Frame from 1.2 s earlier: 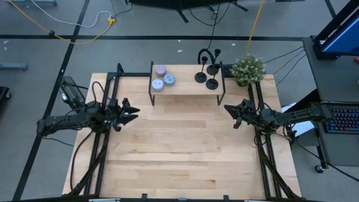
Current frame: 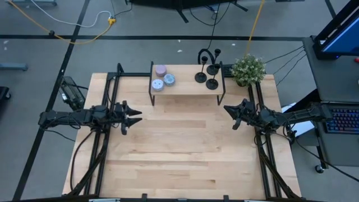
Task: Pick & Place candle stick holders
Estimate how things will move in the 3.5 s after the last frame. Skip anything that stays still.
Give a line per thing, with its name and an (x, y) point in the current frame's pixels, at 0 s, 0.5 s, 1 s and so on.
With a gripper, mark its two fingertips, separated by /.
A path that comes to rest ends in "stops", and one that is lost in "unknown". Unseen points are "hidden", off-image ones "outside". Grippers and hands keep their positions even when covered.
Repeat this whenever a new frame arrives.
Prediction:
robot's right gripper: (224, 106)/(224, 106) (220, 118)/(220, 118) stops

